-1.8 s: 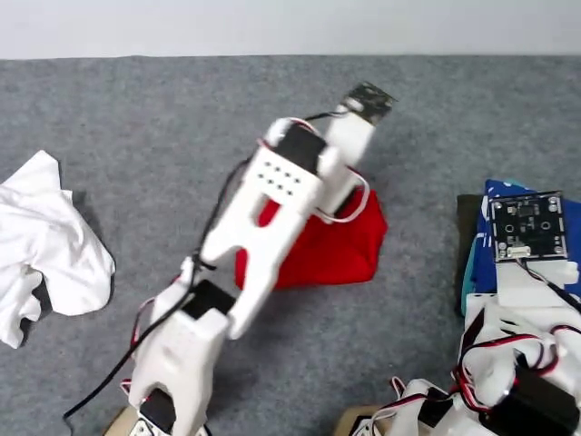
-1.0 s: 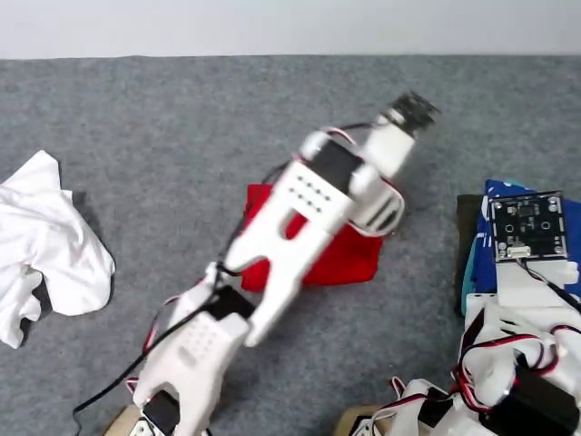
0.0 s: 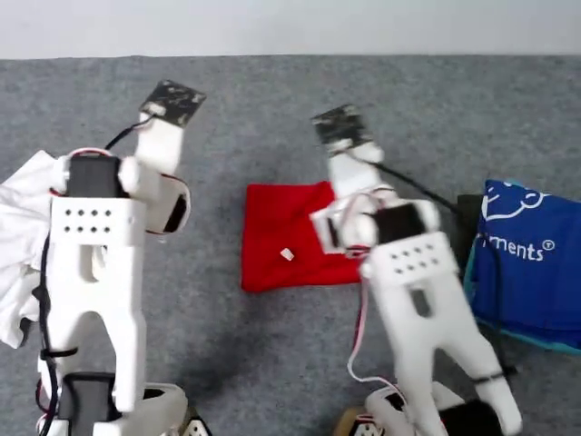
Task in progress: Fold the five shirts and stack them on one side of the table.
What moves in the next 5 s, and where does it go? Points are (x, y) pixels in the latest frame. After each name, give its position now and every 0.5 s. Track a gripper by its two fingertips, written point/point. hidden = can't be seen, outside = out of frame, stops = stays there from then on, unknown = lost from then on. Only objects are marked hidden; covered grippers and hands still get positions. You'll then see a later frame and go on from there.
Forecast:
left gripper: (165, 233)/(156, 231) (121, 233)/(111, 232) (124, 238)/(114, 238) (128, 244)/(118, 244) (130, 248)/(120, 247) (130, 248)/(120, 247) (130, 248)/(120, 247) (134, 247)/(124, 246) stops
right gripper: (332, 243)/(341, 240) (295, 239)/(303, 234) (300, 231)/(308, 226) (304, 222)/(312, 218) (307, 223)/(315, 220) (315, 233)/(323, 230) (336, 241)/(345, 237) (345, 241)/(353, 237) (360, 240)/(368, 236) (336, 226)/(344, 222) (349, 263)/(358, 259)

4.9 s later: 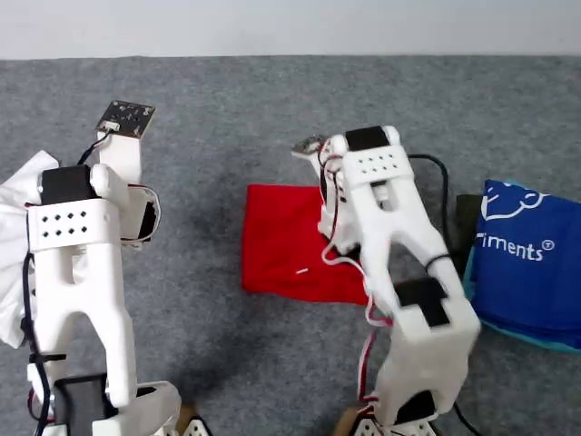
red shirt: (313, 242) (313, 243) (313, 243) (313, 244) (312, 245) (315, 242) (317, 241) (317, 241) (317, 241) (317, 241) (315, 223)
left gripper: (138, 246)/(128, 245) (138, 246)/(128, 245) (138, 246)/(128, 245) (130, 247)/(120, 247) (98, 252)/(88, 253) (96, 254)/(86, 255) (93, 259)/(83, 260) (90, 278)/(80, 279) (93, 298)/(83, 298) stops
right gripper: (351, 256)/(360, 253) (342, 288)/(350, 284) (329, 303)/(337, 298) (300, 265)/(308, 260) (281, 280)/(288, 275) (333, 228)/(341, 225) (359, 196)/(369, 193) (350, 213)/(369, 205) (347, 238)/(376, 228) (344, 237)/(375, 231) (352, 216)/(373, 206)

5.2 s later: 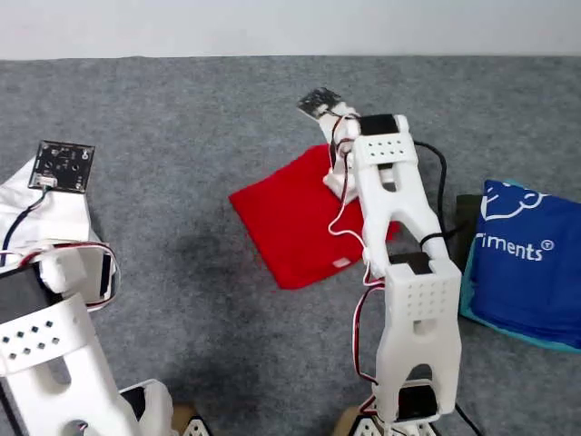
red shirt: (314, 211) (317, 200) (320, 194) (320, 194) (320, 194) (320, 193) (325, 201) (406, 204) (507, 216) (542, 243) (553, 260)
right gripper: (356, 202)/(372, 189) (354, 176)/(373, 172) (345, 166)/(367, 168) (323, 179)/(350, 183) (306, 192)/(336, 197) (320, 195)/(330, 197) (332, 201)/(342, 201) (410, 200)/(419, 201) (511, 215)/(520, 218) (564, 245)/(573, 249) (579, 264)/(579, 269)

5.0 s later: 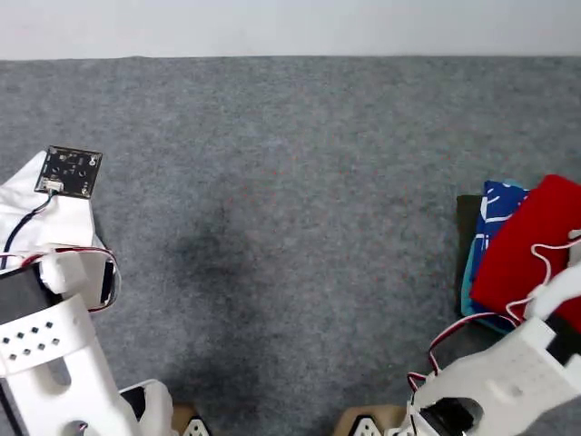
red shirt: (553, 260) (552, 261) (546, 262) (543, 257) stops
white shirt: (36, 247) (36, 247) (36, 247) (36, 247) (36, 247) (36, 247) (36, 247) (36, 247) (36, 247) (41, 239) (103, 220)
left gripper: (93, 304)/(83, 303) (93, 304)/(83, 303) (93, 304)/(83, 303) (93, 304)/(83, 303) (93, 304)/(83, 303) (92, 305)/(82, 304) (87, 305)/(75, 305) (84, 286)/(64, 289) (97, 293)/(56, 279) (97, 252)/(83, 248) (160, 176)/(151, 173)
right gripper: (579, 264)/(579, 269) (561, 235)/(570, 244) (516, 226)/(534, 236) (554, 222)/(569, 233) (577, 240)/(579, 251) (553, 209)/(569, 219) (519, 198)/(534, 205) (485, 230)/(497, 233) (453, 276)/(464, 276) (448, 283)/(459, 283) (448, 284)/(458, 284)

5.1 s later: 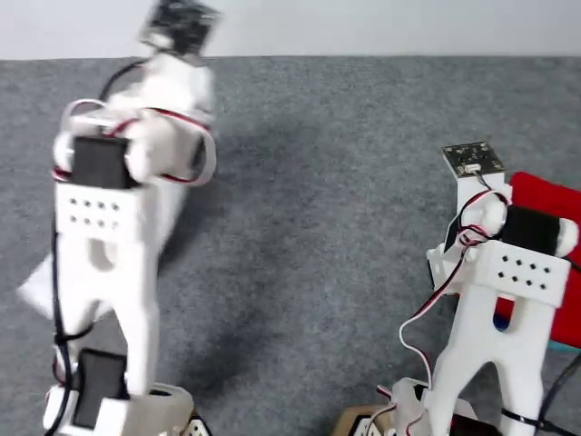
white shirt: (118, 216) (195, 224) (241, 228) (241, 228) (241, 228) (241, 228) (241, 228) (235, 226) (229, 224) (223, 223) (265, 202)
left gripper: (176, 159)/(166, 155) (204, 177)/(180, 175) (179, 187)/(148, 191) (104, 201)/(80, 213) (87, 222)/(65, 236) (87, 222)/(65, 236) (94, 236)/(74, 247) (92, 237)/(73, 247) (89, 238)/(73, 248) (86, 239)/(73, 248) (164, 243)/(146, 244)
right gripper: (448, 284)/(458, 284) (424, 283)/(435, 281) (396, 273)/(410, 269) (354, 255)/(375, 248) (317, 245)/(344, 233) (302, 236)/(334, 223) (289, 198)/(317, 186) (282, 187)/(304, 177) (275, 175)/(290, 167) (269, 163)/(277, 157) (306, 129)/(314, 121)

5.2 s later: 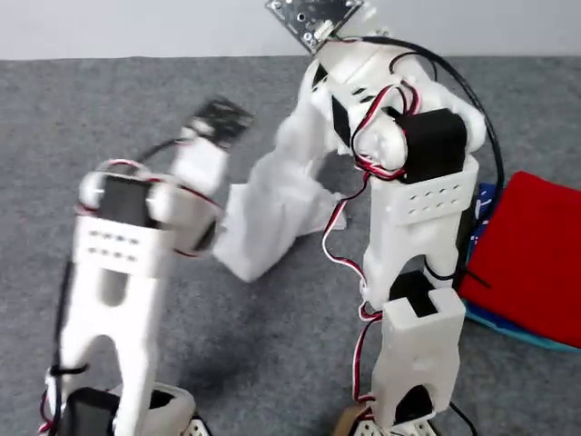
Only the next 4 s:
white shirt: (283, 193) (292, 187) (290, 155) (308, 153) (323, 165) (323, 165) (323, 167) (323, 168) (307, 178)
left gripper: (203, 245)/(183, 242) (249, 235)/(233, 231) (190, 197)/(178, 195) (119, 166)/(101, 173) (152, 180)/(126, 189) (226, 215)/(196, 214) (266, 232)/(236, 225) (252, 233)/(238, 229) (198, 210)/(189, 206)
right gripper: (326, 114)/(334, 107) (336, 110)/(344, 103) (373, 102)/(381, 95) (397, 97)/(405, 90) (399, 97)/(407, 89) (397, 97)/(406, 90) stops

